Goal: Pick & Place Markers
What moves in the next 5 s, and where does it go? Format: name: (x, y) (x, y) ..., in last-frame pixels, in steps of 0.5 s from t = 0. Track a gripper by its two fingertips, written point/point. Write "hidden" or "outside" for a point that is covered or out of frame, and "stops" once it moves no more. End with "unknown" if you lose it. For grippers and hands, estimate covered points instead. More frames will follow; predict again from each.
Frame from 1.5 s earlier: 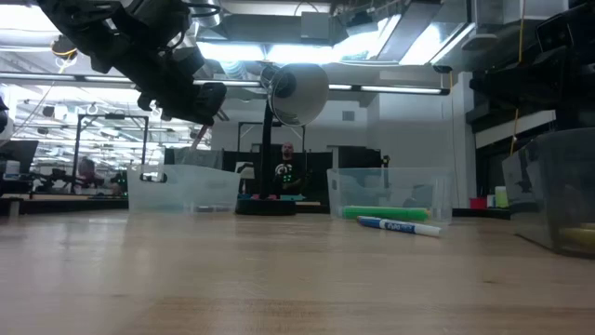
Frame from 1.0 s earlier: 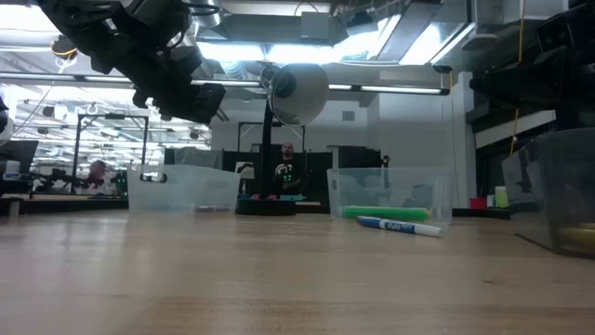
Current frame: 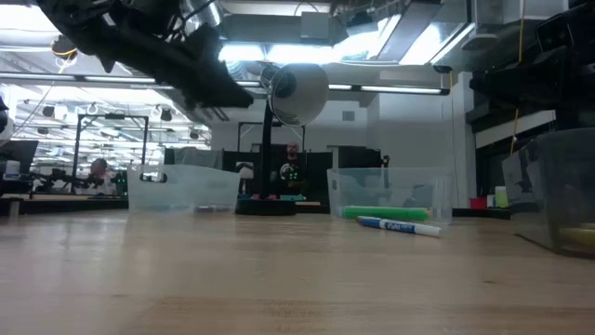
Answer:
robot's left gripper: (249, 107)/(253, 104) (259, 77)/(260, 72) (229, 52)/(227, 46) (227, 62)/(225, 57) (231, 30)/(230, 26) (232, 31)/(230, 27) (231, 42)/(232, 36) (230, 54)/(230, 48) (230, 54)/(230, 49) (230, 55)/(230, 50) (231, 50)/(231, 45)
robot's right gripper: (488, 86)/(476, 90) (488, 86)/(476, 90) (488, 86)/(476, 90) (488, 76)/(476, 81) (493, 11)/(480, 28) outside outside (387, 19)/(384, 30) (349, 112)/(355, 118) (377, 172)/(387, 177) (386, 216)/(396, 216)

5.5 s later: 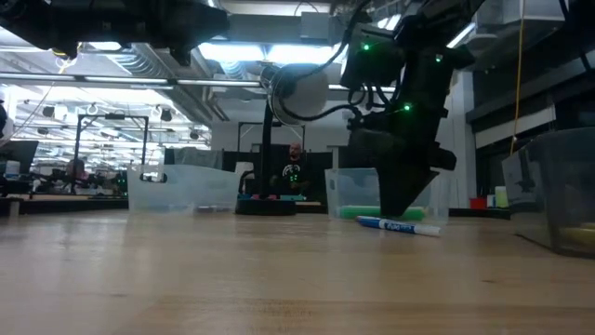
blue Expo marker: (399, 226) (405, 226) (407, 226) (406, 226) (405, 225) (402, 226) (395, 227) (390, 228) (385, 229) (378, 232) (372, 235)
brown-capped marker: (390, 223) (389, 223) (392, 223) (390, 223) (388, 223) (385, 223) (383, 223) (382, 223) (382, 223) (315, 223) (248, 223)
clear plastic bin of highlighters: (387, 195) (379, 188) (376, 187) (374, 190) stops
robot's right gripper: (381, 222)/(392, 222) (376, 226)/(388, 227) (379, 235)/(388, 234) (380, 235)/(387, 234) (371, 230)/(385, 227) (360, 207)/(374, 204) (375, 207)/(387, 202) (373, 219)/(385, 212) (377, 233)/(385, 229) (377, 229)/(378, 229) (349, 220)/(349, 220)

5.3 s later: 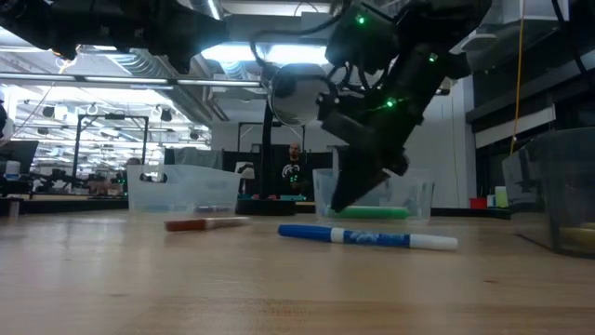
blue Expo marker: (368, 237) (362, 251) (357, 265) hidden hidden hidden hidden hidden hidden hidden hidden
brown-capped marker: (208, 223) (174, 219) (139, 215) (127, 213) stops
robot's left gripper: (230, 36)/(227, 29) (229, 39)/(227, 32) (229, 41)/(226, 34) (229, 41)/(226, 34) (216, 88)/(213, 81) (194, 113)/(190, 108) (191, 118)/(187, 113) stops
robot's right gripper: (331, 210)/(332, 210) (303, 193)/(303, 193) (299, 186)/(304, 195) (289, 160)/(291, 167) (283, 152)/(285, 157) (295, 167)/(297, 172) (353, 164)/(333, 185) (473, 104)/(400, 136) outside/(428, 139) outside/(555, 315) outside

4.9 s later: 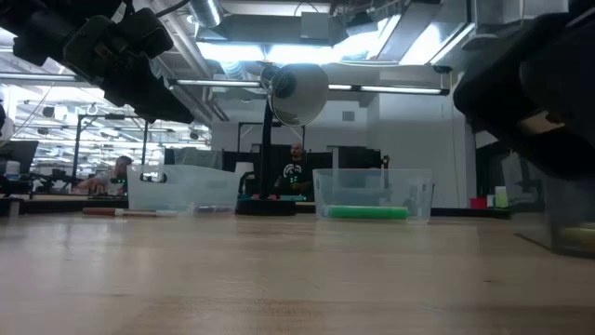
robot's left gripper: (192, 120)/(188, 116) (192, 121)/(188, 116) (192, 120)/(188, 116) (192, 120)/(188, 116) (113, 130)/(97, 121) outside outside outside outside outside outside
robot's right gripper: outside outside outside/(379, 216) (363, 298)/(322, 210) (304, 279)/(290, 224) (261, 257)/(270, 221) (263, 263)/(266, 227) (275, 266)/(264, 234) (424, 140)/(391, 152) (518, 45)/(476, 64) (564, 35)/(520, 50)

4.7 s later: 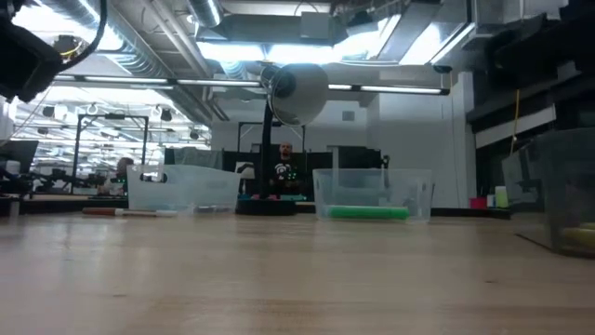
robot's left gripper: outside outside/(4, 44) (4, 66)/(19, 46) (37, 74)/(50, 54) outside outside outside outside outside stops
robot's right gripper: (543, 27)/(499, 47) (571, 33)/(528, 47) (519, 84)/(492, 87) (481, 134)/(466, 132) (476, 143)/(463, 141) stops

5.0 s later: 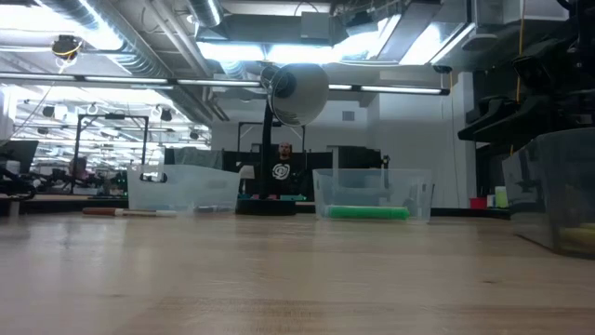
blue Expo marker: hidden hidden hidden hidden hidden hidden (5, 128) (116, 135) (188, 139) (184, 139) hidden
robot's left gripper: outside outside outside outside outside outside outside (115, 143)/(119, 135) (222, 122)/(225, 120) (188, 122)/(191, 122) (183, 142)/(188, 142)

